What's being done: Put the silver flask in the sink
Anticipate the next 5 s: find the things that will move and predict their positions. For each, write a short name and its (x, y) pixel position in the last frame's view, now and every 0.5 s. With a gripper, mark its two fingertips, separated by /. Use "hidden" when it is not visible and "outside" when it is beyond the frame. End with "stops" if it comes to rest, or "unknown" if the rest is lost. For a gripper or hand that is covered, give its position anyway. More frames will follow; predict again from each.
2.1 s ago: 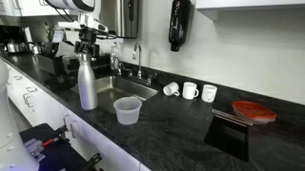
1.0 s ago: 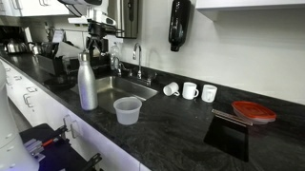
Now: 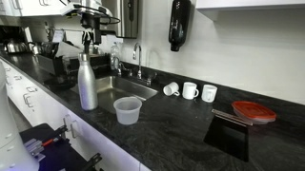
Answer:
gripper: (95, 54)/(87, 54) (95, 54)/(87, 54) (105, 50)/(98, 50) (93, 45)/(87, 45) (87, 49)/(80, 48) (86, 52)/(80, 51) (86, 52)/(80, 51) (83, 57)/(77, 56) (87, 61)/(81, 60) (87, 63)/(81, 62) (87, 64)/(81, 63)

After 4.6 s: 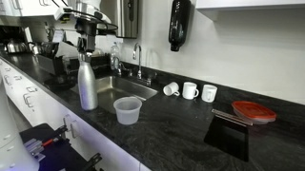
silver flask: (87, 83) (87, 83) (87, 83) (88, 84) (88, 84) (89, 83) (93, 80) (98, 77) (102, 79) (102, 83) (102, 88)
gripper: (88, 63)/(81, 61) (87, 65)/(81, 64) (88, 66)/(82, 64) (87, 67)/(84, 66) (87, 67)/(84, 66) (88, 67)/(85, 66) (91, 62)/(88, 61) (99, 60)/(94, 59) (105, 64)/(100, 63) (105, 67)/(100, 66) (103, 75)/(98, 74)

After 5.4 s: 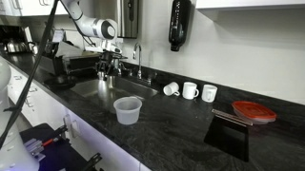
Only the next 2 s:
silver flask: (104, 94) (107, 93) (109, 93) stops
gripper: (104, 81)/(99, 80) (108, 82)/(103, 81) (110, 83)/(105, 82) (113, 79)/(104, 78) (110, 73)/(100, 72)

